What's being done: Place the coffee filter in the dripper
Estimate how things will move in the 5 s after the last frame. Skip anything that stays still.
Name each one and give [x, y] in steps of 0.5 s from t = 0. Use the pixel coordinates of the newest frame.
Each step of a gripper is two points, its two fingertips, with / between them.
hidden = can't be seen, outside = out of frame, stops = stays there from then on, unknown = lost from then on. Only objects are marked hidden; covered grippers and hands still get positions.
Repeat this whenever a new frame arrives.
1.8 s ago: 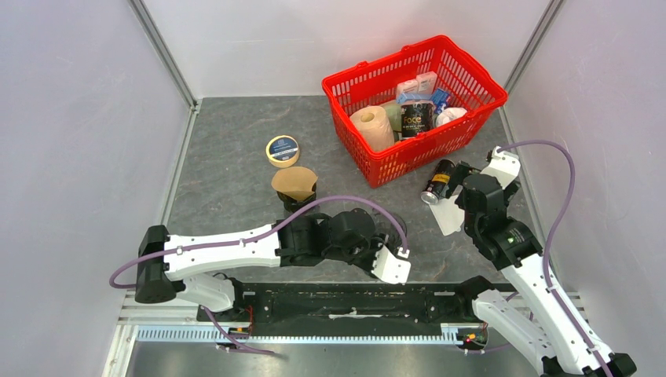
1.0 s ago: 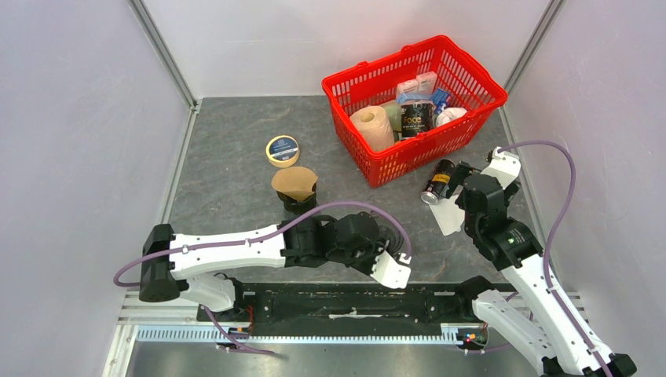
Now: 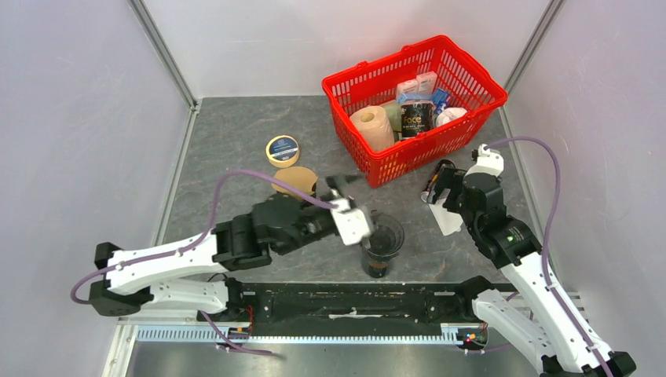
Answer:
dark transparent dripper: [382, 245] [382, 245] [383, 257] [382, 255] [382, 255] [382, 255] [380, 255] [379, 254] [371, 248] [366, 244] [365, 244]
robot's left gripper: [368, 174]/[382, 210] [269, 138]/[302, 139] [256, 147]/[288, 143] [257, 148]/[288, 144] [266, 149]/[297, 147] [269, 151]/[300, 150] [270, 152]/[301, 151] [270, 152]/[301, 151] [270, 152]/[301, 151] [269, 151]/[300, 150] [257, 149]/[289, 145]
robot's right gripper: [432, 184]/[463, 191] [384, 209]/[409, 205] [380, 226]/[405, 218] [393, 204]/[423, 202] [429, 235]/[459, 249] [407, 269]/[420, 278] [391, 275]/[397, 280] [390, 290]/[396, 295] [377, 277]/[383, 282] [382, 259]/[390, 267] [436, 224]/[462, 244]

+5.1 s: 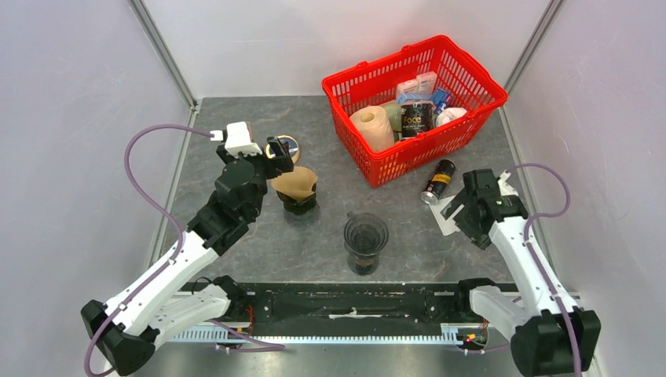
white paper coffee filter: [448, 215] [448, 215] [450, 216] [446, 208] [454, 203] [429, 175] [385, 162] [379, 152] [372, 155] [368, 161] [365, 171]
robot's left gripper: [254, 147]/[285, 141] [243, 145]/[273, 136] [244, 145]/[274, 135] [246, 146]/[275, 137] [253, 145]/[281, 138] [320, 140]/[339, 151] [356, 161]/[369, 174] [369, 161]/[369, 161] [360, 166]/[360, 166] [355, 169]/[355, 169] [352, 176]/[352, 176]
robot's right gripper: [449, 219]/[473, 240] [454, 210]/[473, 227] [458, 209]/[468, 218] [458, 205]/[459, 206] [471, 201]/[471, 201] [447, 167]/[447, 167] [395, 151]/[395, 151] [389, 141]/[390, 141] [403, 152]/[434, 156] [408, 164]/[437, 166] [385, 176]/[407, 168]

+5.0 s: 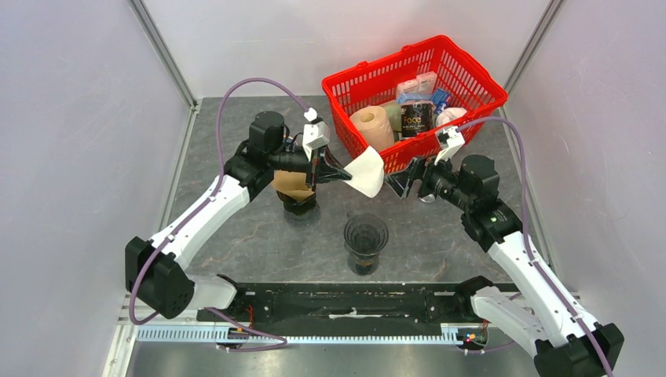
white paper coffee filter: [365, 172] [364, 174] [365, 173] [366, 174] [368, 175] [369, 173] [369, 172] [391, 152] [393, 147] [388, 143] [386, 142]
robot's left gripper: [352, 177]/[352, 177] [351, 177]/[351, 177] [352, 174]/[352, 174] [352, 176]/[352, 176] [354, 177]/[354, 177] [354, 177]/[354, 177] [355, 166]/[356, 177] [343, 139]/[365, 153] [358, 150]/[381, 167] [363, 147]/[387, 164] [358, 143]/[385, 158]
robot's right gripper: [385, 176]/[406, 168] [382, 181]/[403, 171] [384, 185]/[403, 172] [376, 180]/[392, 166] [366, 174]/[375, 164] [368, 169]/[370, 166] [370, 169]/[370, 169] [393, 148]/[393, 148] [397, 144]/[397, 144] [389, 141]/[389, 141] [385, 140]/[385, 140]

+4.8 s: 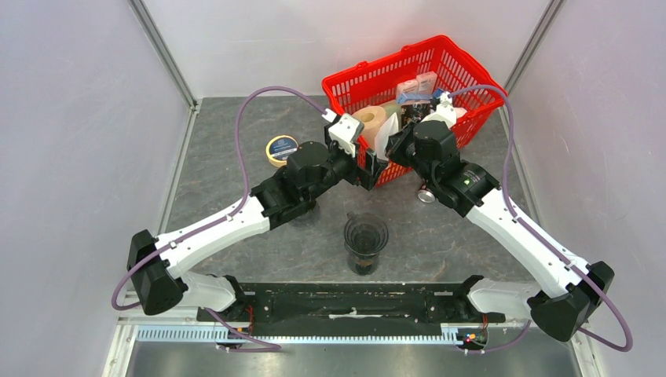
white paper coffee filter: [386, 142] [385, 143] [379, 145] [376, 145] [371, 145] [366, 148] [367, 151] [372, 153] [371, 153] [375, 172] [372, 205]
robot's left gripper: [361, 145]/[387, 162] [351, 140]/[379, 153] [345, 139]/[373, 149] [346, 135]/[363, 139] [361, 141]/[366, 143] [352, 140]/[352, 140] [347, 139]/[347, 139] [356, 147]/[361, 149] [345, 143]/[370, 157] [315, 138]/[342, 151] [297, 129]/[324, 131]
robot's right gripper: [386, 140]/[386, 140] [384, 140]/[384, 140] [377, 139]/[377, 139] [373, 141]/[373, 141] [372, 138]/[372, 138] [376, 141]/[376, 141] [383, 143]/[383, 143] [385, 150]/[385, 150] [384, 153]/[384, 153] [394, 172]/[394, 172] [386, 207]/[386, 207]

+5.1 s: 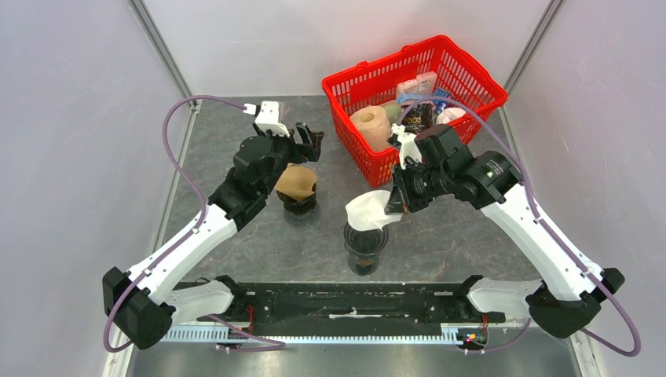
white paper coffee filter: [371, 210] [368, 222] [364, 232] [365, 230] [365, 230] [365, 231] [365, 233] stops
robot's right gripper: [387, 210]/[387, 210] [383, 221]/[383, 221] [379, 228]/[384, 225] [378, 225]/[390, 218] [375, 222]/[379, 220] [366, 233]/[369, 230] [366, 238]/[369, 235] [364, 241]/[371, 235] stops

